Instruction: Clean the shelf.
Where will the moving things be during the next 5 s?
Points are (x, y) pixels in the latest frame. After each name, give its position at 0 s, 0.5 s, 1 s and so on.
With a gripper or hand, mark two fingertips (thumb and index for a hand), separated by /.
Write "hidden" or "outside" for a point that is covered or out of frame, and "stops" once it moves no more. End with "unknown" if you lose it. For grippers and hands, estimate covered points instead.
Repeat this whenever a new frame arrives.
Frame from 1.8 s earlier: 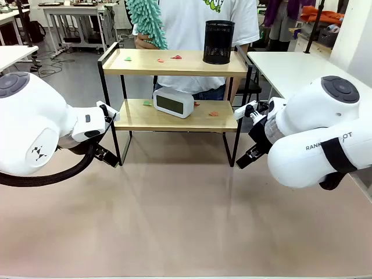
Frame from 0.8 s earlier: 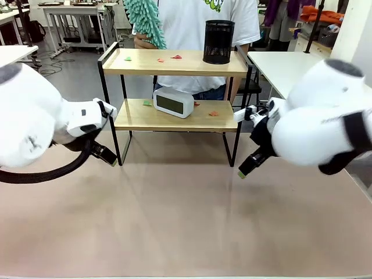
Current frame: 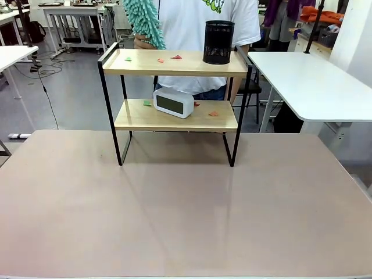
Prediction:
teal microfiber duster: (143, 19) (129, 17) (80, 44) (73, 64) (76, 62) (76, 64) (77, 65) (76, 66) stops
hand on the left: (152, 34)/(148, 38) (141, 36)/(135, 40) (112, 44)/(101, 51) (103, 56)/(93, 65) stops
robot's left gripper: outside outside outside outside outside (20, 70)/(20, 100) (17, 67)/(19, 98) (26, 52)/(38, 87) (51, 53)/(60, 88) (55, 57)/(61, 87) (61, 64)/(64, 81)

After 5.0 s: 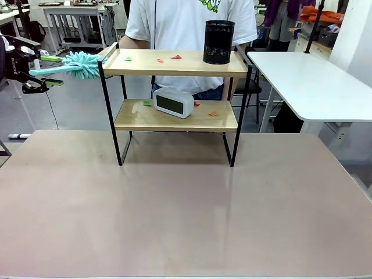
teal microfiber duster: (74, 66) (73, 64) (70, 61) (63, 69) (51, 90) (38, 112) (32, 122) (30, 129) (31, 129) (31, 129) (34, 140)
white digital clock: (173, 102) (173, 102) (173, 102) (173, 102) (173, 102) (173, 102) (173, 102) (173, 102) (174, 102) hidden (172, 11)
hand on the left: (102, 55)/(91, 66) (101, 53)/(91, 65) (111, 80)/(94, 86) (119, 97)/(101, 100) (124, 99)/(112, 103) (128, 100)/(123, 107) (149, 88)/(144, 94) (168, 83)/(162, 93) (175, 77)/(170, 89) (172, 40)/(171, 45) (164, 5)/(169, 5)
hand on the right: (221, 106)/(225, 113) (221, 106)/(225, 113) (220, 106)/(223, 114) (217, 106)/(221, 114) (212, 107)/(215, 114) (207, 107)/(210, 115) (211, 107)/(215, 115) (216, 107)/(220, 115) (220, 107)/(224, 115) (216, 107)/(220, 114) (208, 107)/(212, 114)
robot's left gripper: (61, 64)/(64, 81) (63, 71)/(64, 76) (64, 71)/(65, 76) (9, 54)/(12, 59) outside outside outside outside outside outside outside

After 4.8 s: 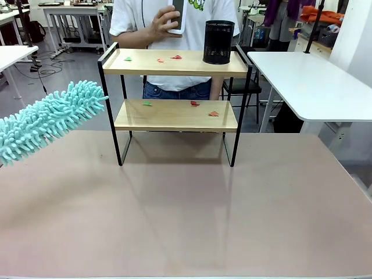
teal microfiber duster: (31, 129) (38, 157) (50, 138) (64, 108) (72, 108) (78, 116) (105, 129) (114, 126) (111, 119) (120, 117) (124, 112)
white digital clock: (177, 14) (163, 7) (166, 3) (172, 1) (179, 1) (185, 1) (187, 2) stops
hand on the left: (170, 8)/(175, 8) (154, 1)/(159, 2) (157, 0)/(163, 0) (164, 0)/(170, 0) (171, 0)/(177, 0) (177, 0)/(184, 0) (178, 0)/(186, 0) stops
hand on the right: (210, 106)/(213, 114) (206, 107)/(210, 114) (208, 107)/(212, 115) (212, 107)/(215, 115) (216, 107)/(220, 115) (221, 107)/(224, 115) stops
robot's left gripper: outside outside outside outside outside (4, 156)/(8, 160) (58, 171)/(58, 173) (85, 165)/(83, 166) (87, 158)/(84, 159) (105, 151)/(102, 152) (118, 142)/(114, 143)

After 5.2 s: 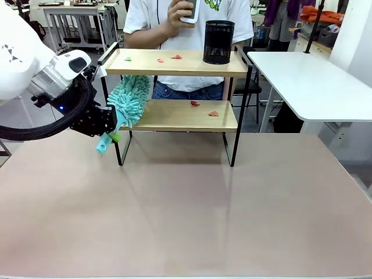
teal microfiber duster: (125, 110) (132, 113) (140, 115) (161, 113) (181, 117) (192, 125) (186, 131) (139, 125) (85, 119) (32, 112) (10, 96)
orange paper scrap: (213, 114) (213, 114) (213, 114) (213, 114) (213, 114) (226, 130) (221, 161) stops
red paper scrap: (195, 103) (195, 103) (195, 103) (195, 103) (206, 105) (231, 127) (239, 160) stops
robot's left gripper: (119, 141)/(116, 141) (123, 148)/(120, 149) (132, 148)/(129, 149) (152, 145)/(149, 146) (170, 149)/(166, 149) (172, 161)/(169, 160) (150, 159)/(148, 158) (127, 156)/(125, 155) (28, 162)/(29, 163) outside outside

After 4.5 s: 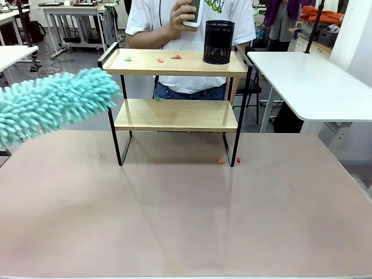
teal microfiber duster: (32, 112) (10, 96) (9, 94) (13, 94) (13, 95) (26, 117) (64, 159) (113, 148) (124, 127) (111, 118) (112, 113)
robot's left gripper: outside outside outside outside outside outside outside (52, 173)/(52, 174) (81, 150)/(81, 151) (65, 143)/(64, 145) (87, 141)/(84, 142)

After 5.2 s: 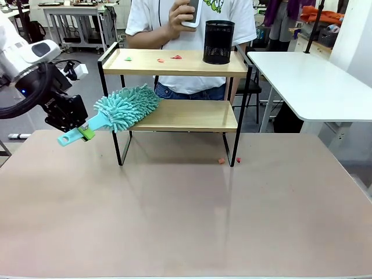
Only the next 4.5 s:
teal microfiber duster: (115, 113) (126, 108) (136, 107) (139, 110) (128, 110) (93, 125) (47, 127) (24, 118) (22, 116) (22, 116)
white digital clock: (192, 7) (193, 8) (194, 9) (194, 10) (194, 9) (195, 9) (196, 14) (184, 65) (175, 99) (174, 99)
hand on the left: (184, 0)/(189, 1) (184, 0)/(190, 2) (185, 1)/(191, 3) (186, 2)/(192, 3) (186, 1)/(192, 3) (187, 1)/(193, 3) (188, 5)/(193, 7) (183, 57)/(182, 67) (174, 84)/(174, 96) (181, 77)/(171, 80)
hand on the right: (224, 106)/(228, 114) (224, 106)/(228, 114) (224, 106)/(228, 114) (224, 106)/(228, 114) (225, 106)/(228, 114) (225, 106)/(228, 114) (226, 106)/(229, 114) (228, 106)/(230, 114) (208, 86)/(213, 94) (201, 23)/(237, 18)
robot's left gripper: (93, 139)/(90, 140) (107, 133)/(104, 135) (122, 131)/(119, 132) (118, 133)/(115, 134) (99, 137)/(97, 138) (19, 152)/(22, 153) outside outside outside outside

